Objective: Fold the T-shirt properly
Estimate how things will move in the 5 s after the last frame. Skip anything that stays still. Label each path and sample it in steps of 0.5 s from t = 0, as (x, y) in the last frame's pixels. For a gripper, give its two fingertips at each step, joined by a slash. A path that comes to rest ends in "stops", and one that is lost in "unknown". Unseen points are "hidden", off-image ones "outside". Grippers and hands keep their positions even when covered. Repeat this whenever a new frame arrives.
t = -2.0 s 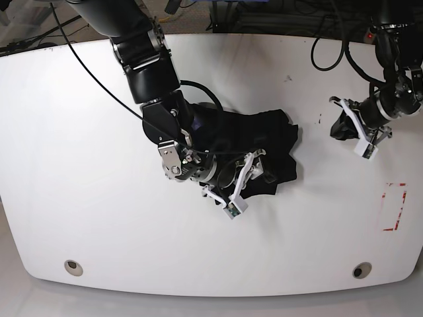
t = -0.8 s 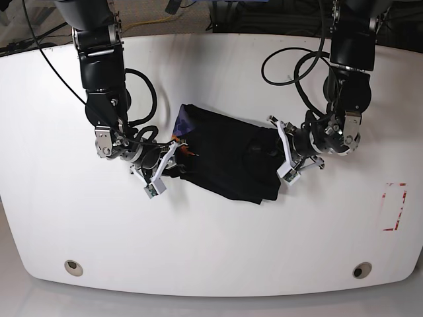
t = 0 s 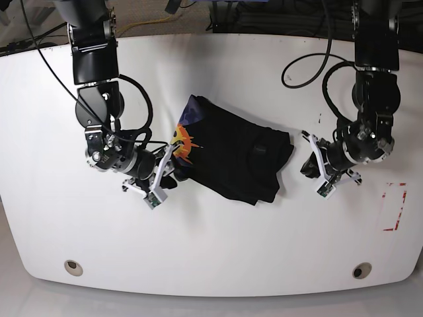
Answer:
black T-shirt with sun print: (231, 151) (230, 151) (240, 160) (250, 159) (260, 159) (268, 158) (268, 158) (268, 158) (268, 158) (265, 159) (253, 168)
robot's left gripper: (304, 177)/(301, 176) (264, 134)/(262, 132) (285, 169)/(283, 168) (315, 184)/(312, 183) (305, 140)/(303, 138) (305, 135)/(303, 133) (306, 133)/(303, 131) (305, 135)/(303, 133) (302, 134)/(300, 133) (298, 133)/(296, 131) (298, 133)/(296, 131)
robot's right gripper: (182, 179)/(173, 184) (161, 166)/(152, 169) (186, 145)/(177, 149) (231, 116)/(224, 123) (198, 156)/(182, 168) (210, 206)/(193, 213) (243, 206)/(226, 212) (249, 194)/(233, 198) (249, 193)/(241, 195) (249, 201)/(248, 202) (220, 199)/(219, 199)

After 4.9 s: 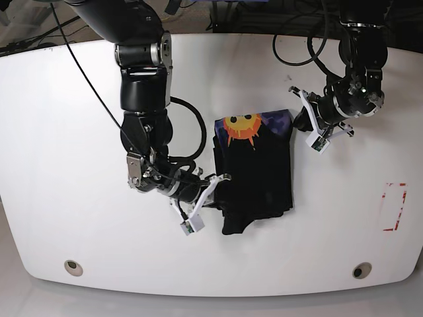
black T-shirt with sun print: (254, 168) (251, 167) (250, 166) (249, 167) (250, 168) (250, 168) (251, 168) (253, 169) (321, 160) (400, 135) (422, 116)
robot's left gripper: (298, 133)/(296, 131) (298, 133)/(296, 131) (291, 160)/(289, 158) (258, 163)/(256, 161) (275, 152)/(273, 151) (287, 159)/(285, 158) (273, 189)/(252, 179) (268, 174)/(243, 168) (346, 157)/(323, 152) (422, 127)/(403, 123) outside/(420, 120)
robot's right gripper: (227, 203)/(225, 204) (215, 188)/(209, 188) (218, 198)/(199, 205) (237, 184)/(228, 188) (232, 188)/(224, 189) (235, 198)/(227, 202) (199, 202)/(189, 207) (173, 190)/(164, 193) (168, 195)/(158, 198) (169, 183)/(160, 187) (170, 173)/(161, 177)

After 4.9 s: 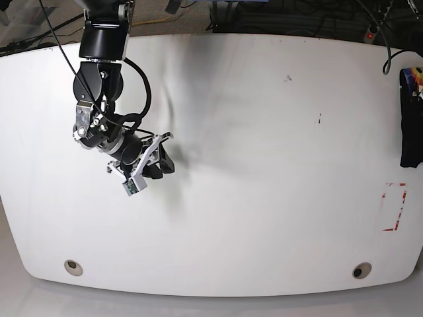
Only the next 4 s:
robot's left gripper: outside/(420, 113) (396, 168)/(372, 160) (352, 131)/(326, 127) (331, 60)/(304, 56) (330, 0)/outside outside outside outside (311, 0)/(291, 0)
robot's right gripper: (170, 173)/(160, 177) (163, 176)/(152, 182) (140, 134)/(129, 138) (132, 83)/(121, 87) (134, 7)/(124, 9) outside outside (159, 3)/(150, 3) (156, 7)/(148, 7)

